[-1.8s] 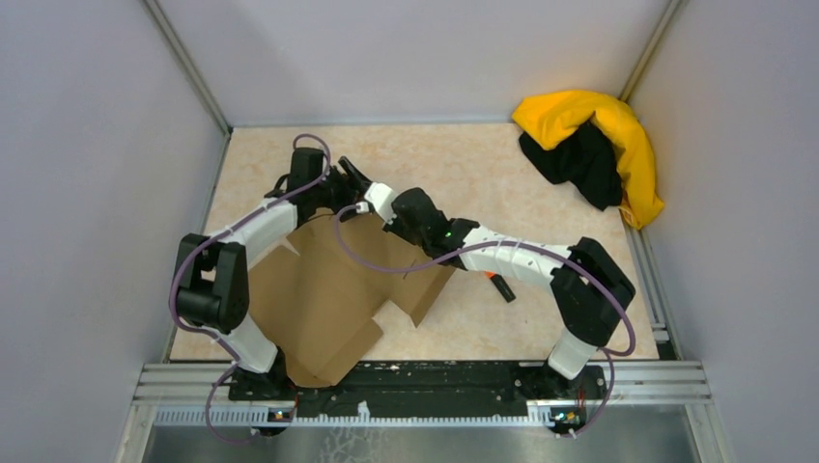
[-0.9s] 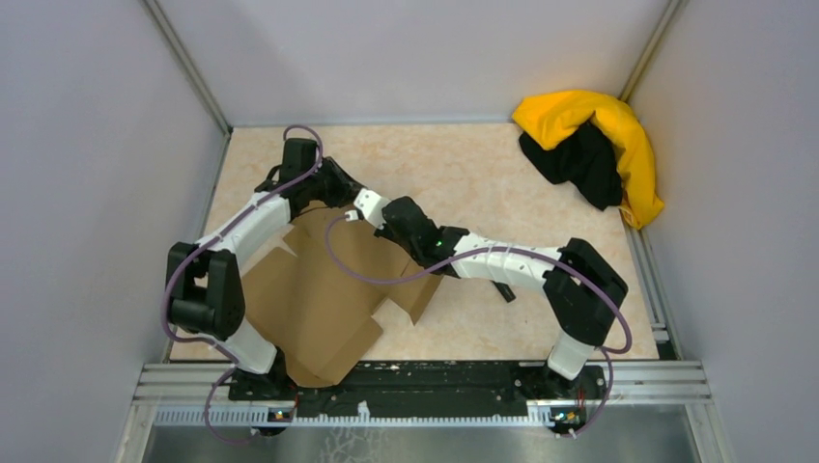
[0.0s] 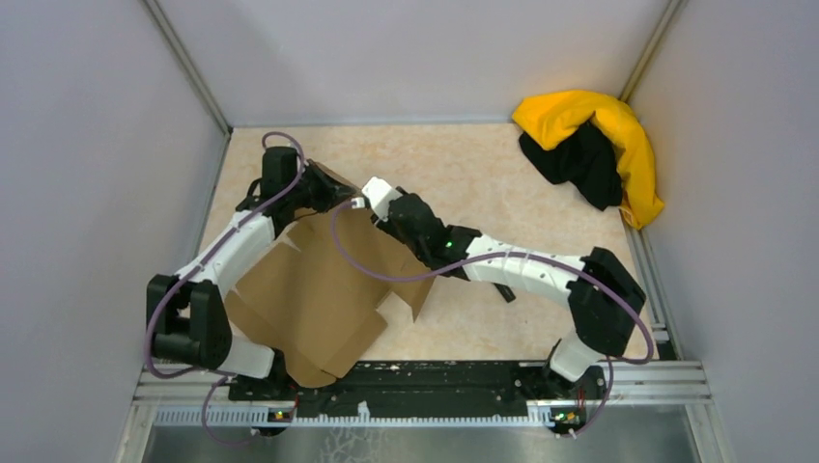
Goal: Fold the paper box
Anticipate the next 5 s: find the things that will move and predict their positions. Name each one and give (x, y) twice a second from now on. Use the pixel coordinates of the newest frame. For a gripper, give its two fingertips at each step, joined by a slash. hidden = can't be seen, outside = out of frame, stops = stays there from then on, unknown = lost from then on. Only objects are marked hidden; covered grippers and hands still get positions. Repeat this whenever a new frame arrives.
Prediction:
brown cardboard box: (328, 279) (325, 278) (324, 278) (323, 277) (320, 277) (318, 276) (315, 275) (310, 271) stops
robot's left gripper: (352, 189)/(352, 189) (333, 193)/(333, 193) (328, 194)/(328, 194) stops
robot's right gripper: (397, 214)/(407, 203) (441, 213)/(454, 207) (426, 222)/(432, 217) (409, 246)/(414, 240) (415, 244)/(422, 238) (427, 243)/(434, 238) (419, 258)/(427, 252) (407, 255)/(414, 248) (400, 258)/(411, 249) (393, 267)/(406, 255) (382, 271)/(395, 259)

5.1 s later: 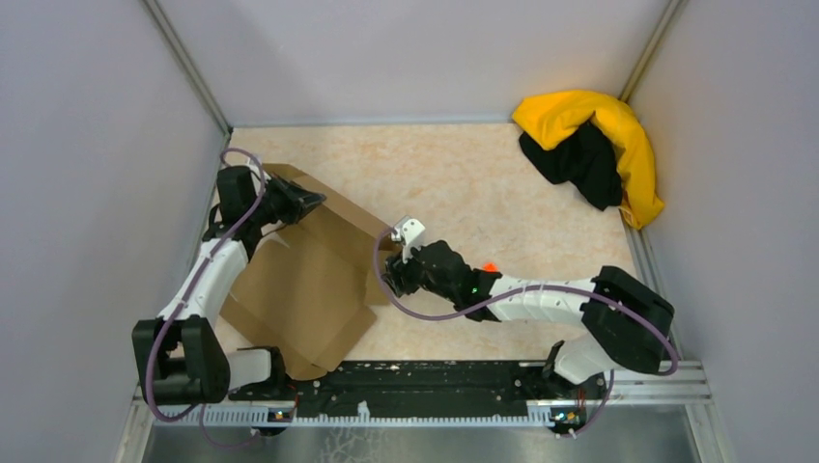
robot's left gripper: (323, 197)/(323, 197) (321, 200)/(321, 200) (318, 201)/(318, 201) (316, 203)/(316, 203) (317, 205)/(317, 204) (317, 206)/(318, 204) (315, 205)/(316, 203) (311, 211)/(312, 209) (303, 215)/(304, 213) stops
robot's right gripper: (381, 273)/(395, 261) (372, 272)/(387, 260) (364, 267)/(381, 257) (365, 270)/(384, 259) (363, 272)/(383, 260) (362, 267)/(385, 256) (357, 261)/(382, 252) (356, 266)/(383, 257) (362, 274)/(390, 265) (369, 268)/(395, 258) (357, 254)/(381, 244)

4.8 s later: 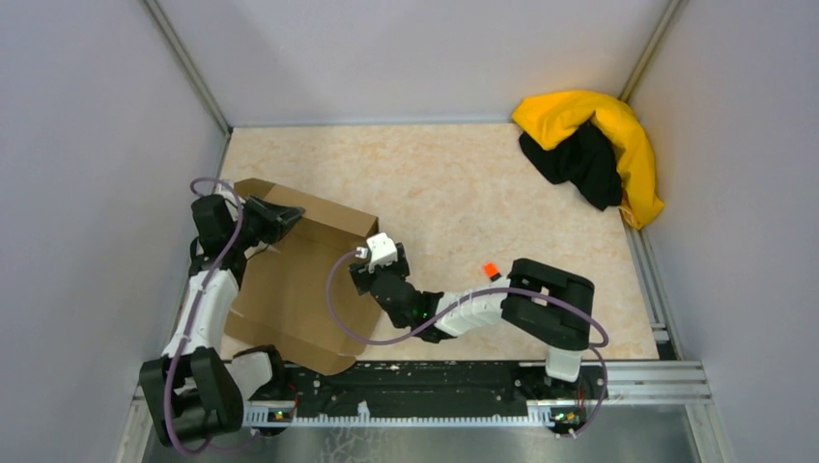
brown cardboard box: (301, 275) (298, 272) (299, 271) (316, 269) (341, 265) (383, 266) (390, 275) (391, 273) (391, 271) stops
robot's left gripper: (300, 212)/(301, 209) (300, 210)/(301, 207) (297, 209)/(298, 206) (297, 209)/(298, 206) (293, 204)/(298, 192) (282, 185)/(290, 169) (274, 202)/(284, 189) (278, 229)/(283, 223) (284, 243)/(289, 237) (294, 241)/(303, 230) (305, 239)/(316, 229)
robot's right gripper: (358, 261)/(384, 249) (360, 245)/(375, 240) (361, 239)/(374, 235) (377, 232)/(380, 231) (394, 217)/(396, 216) (426, 205)/(427, 204) (436, 213)/(437, 213) (442, 217)/(443, 217) (443, 217)/(444, 217) (433, 215)/(434, 215) (432, 216)/(433, 215)

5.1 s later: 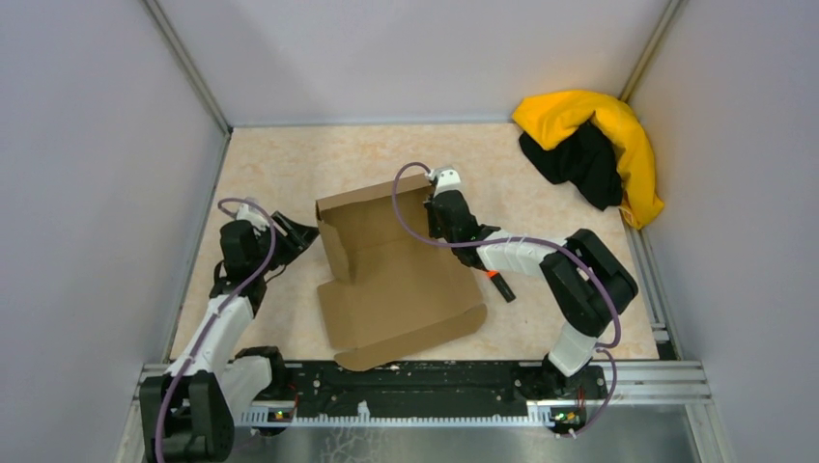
brown cardboard box: (398, 270) (401, 270) (399, 269) (395, 267) (390, 269) (378, 272) (370, 277) (373, 282) (377, 285) (381, 289) (390, 279)
robot's left gripper: (306, 239)/(319, 229) (311, 240)/(324, 231) (313, 248)/(326, 239) (316, 256)/(330, 248) (319, 254)/(336, 247) (312, 247)/(332, 240) (308, 252)/(326, 246) (311, 257)/(331, 250) (316, 253)/(322, 251) (318, 245)/(322, 243) (329, 226)/(335, 225)
robot's right gripper: (432, 216)/(433, 215) (432, 215)/(433, 215) (431, 215)/(432, 214) (430, 214)/(431, 214) (426, 215)/(427, 215) (419, 221)/(419, 221) (414, 230)/(415, 230) (425, 239)/(425, 239) (427, 241)/(428, 241) (430, 241)/(431, 241) (443, 228)/(444, 228)

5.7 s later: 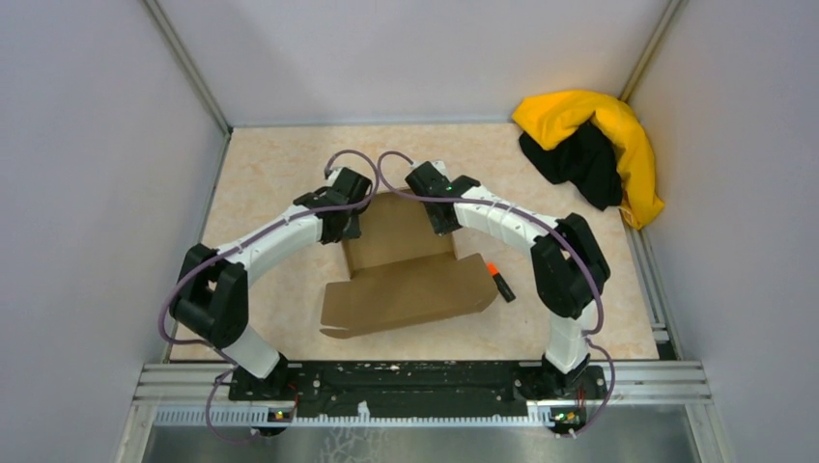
brown cardboard box: (403, 265) (394, 249) (409, 238) (415, 230) (412, 229) (409, 229) (411, 232) (412, 236) (410, 240) (406, 240) (401, 237)
robot's left gripper: (338, 233)/(349, 232) (345, 243)/(364, 242) (357, 229)/(378, 225) (361, 234)/(380, 230) (366, 234)/(384, 230) (365, 235)/(381, 231) (368, 225)/(375, 224) (367, 227)/(373, 226) (359, 238)/(363, 238) (354, 234)/(370, 234) (358, 221)/(386, 219)
robot's right gripper: (450, 228)/(451, 228) (441, 252)/(452, 246) (430, 231)/(461, 220) (431, 236)/(461, 225) (434, 235)/(464, 224) (428, 217)/(458, 206) (457, 247)/(464, 245) (466, 243)/(466, 243) (462, 239)/(462, 238) (438, 250)/(462, 241) (429, 237)/(461, 228)

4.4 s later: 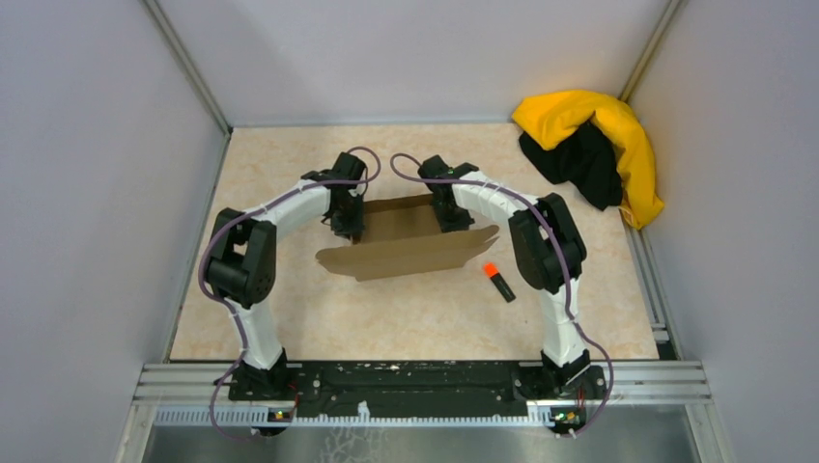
brown cardboard box: (408, 240) (399, 239) (402, 237) (403, 238) (405, 239) (405, 239) (406, 238) (407, 238) (402, 221) (395, 201) (394, 208)
robot's left gripper: (353, 238)/(360, 238) (357, 225)/(384, 223) (361, 219)/(388, 216) (375, 210)/(394, 208) (381, 197)/(398, 196) (378, 196)/(403, 195) (355, 140)/(384, 138) (316, 161)/(350, 154) (313, 171)/(347, 164) (312, 177)/(345, 170) (300, 164)/(335, 156)
robot's right gripper: (455, 239)/(458, 239) (428, 245)/(460, 236) (432, 244)/(463, 238) (439, 261)/(471, 254) (444, 264)/(479, 260) (457, 244)/(492, 244) (448, 219)/(478, 211) (442, 217)/(464, 207) (449, 212)/(456, 210) (448, 224)/(458, 226) (450, 195)/(475, 193)

